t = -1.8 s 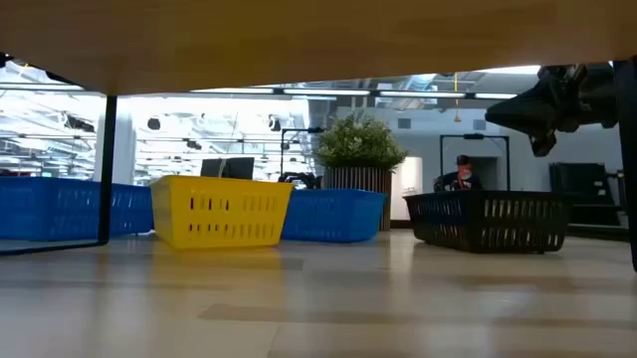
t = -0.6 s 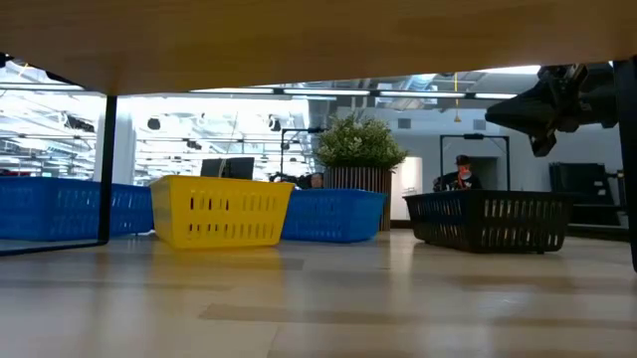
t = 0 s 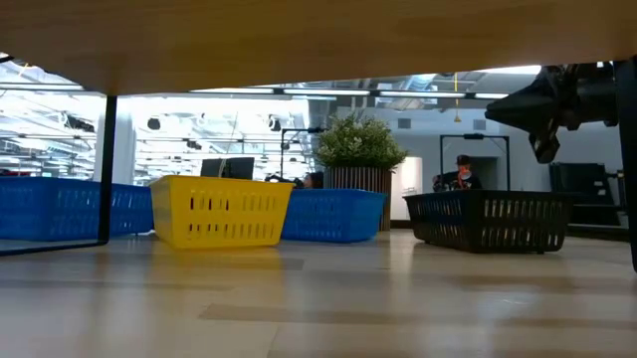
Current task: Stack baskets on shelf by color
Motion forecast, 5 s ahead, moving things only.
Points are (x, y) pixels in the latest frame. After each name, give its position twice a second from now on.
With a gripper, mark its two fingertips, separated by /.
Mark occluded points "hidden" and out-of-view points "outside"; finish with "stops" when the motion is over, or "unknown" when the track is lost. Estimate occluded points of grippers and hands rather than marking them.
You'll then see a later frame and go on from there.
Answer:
left gripper: outside outside outside outside outside outside outside outside outside (93, 146)/(122, 133) (79, 175)/(99, 170)
right gripper: (485, 115)/(487, 107) (485, 115)/(487, 107) (485, 89)/(487, 81) (486, 73)/(488, 66) outside outside outside outside outside outside outside

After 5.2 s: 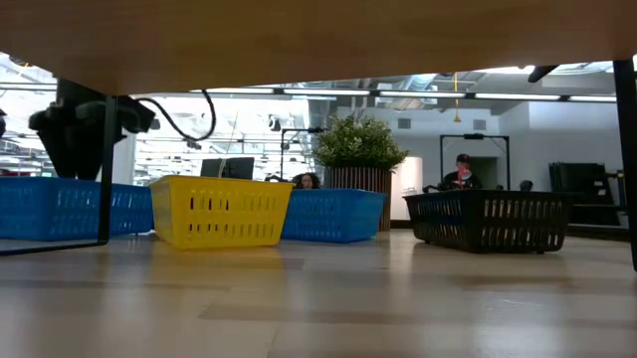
blue plastic basket: (70, 208) (66, 202) (62, 197) (117, 127) hidden hidden hidden hidden hidden hidden hidden
left gripper: (70, 195)/(84, 194) (70, 189)/(80, 188) (71, 183)/(77, 183) (119, 115)/(125, 114) outside outside outside outside outside outside outside

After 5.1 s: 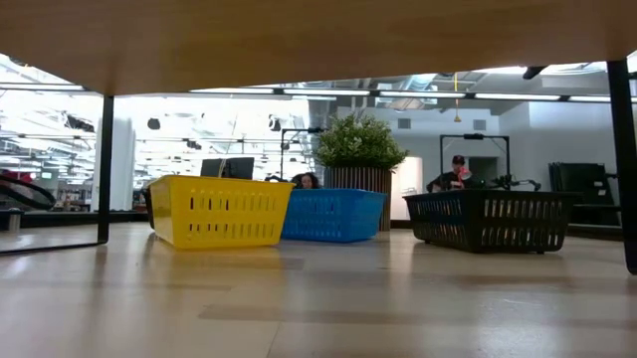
left gripper: outside outside outside outside outside outside outside (268, 146)/(296, 146) (276, 165)/(296, 165) (284, 185)/(297, 185) (293, 197)/(299, 197)

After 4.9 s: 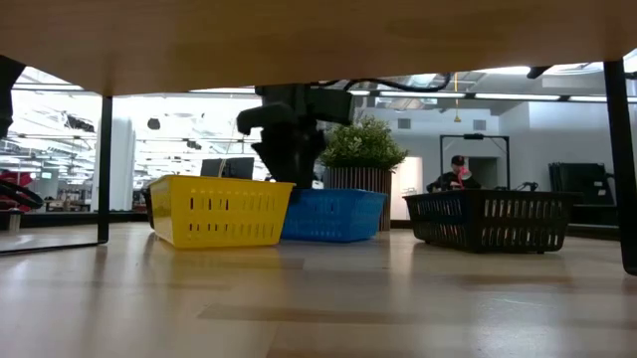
blue plastic basket: (328, 215) (328, 175) (328, 135) hidden hidden hidden hidden hidden hidden hidden hidden
left gripper: (292, 202)/(298, 202) (303, 165)/(309, 166) (314, 129)/(320, 130) outside outside outside outside outside outside outside outside

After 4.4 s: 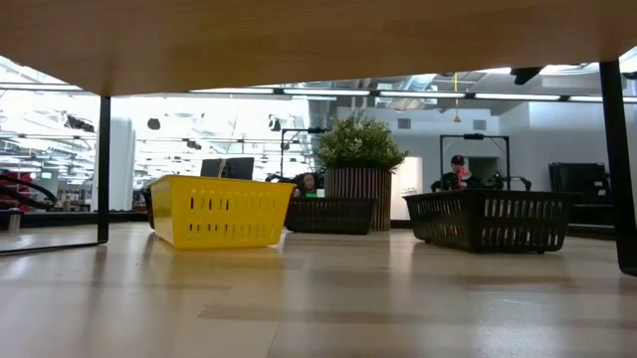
left gripper: outside outside outside outside outside outside (209, 157)/(226, 157) (205, 170)/(222, 170) (201, 182)/(218, 183) (201, 196)/(213, 196) (208, 198)/(214, 198)

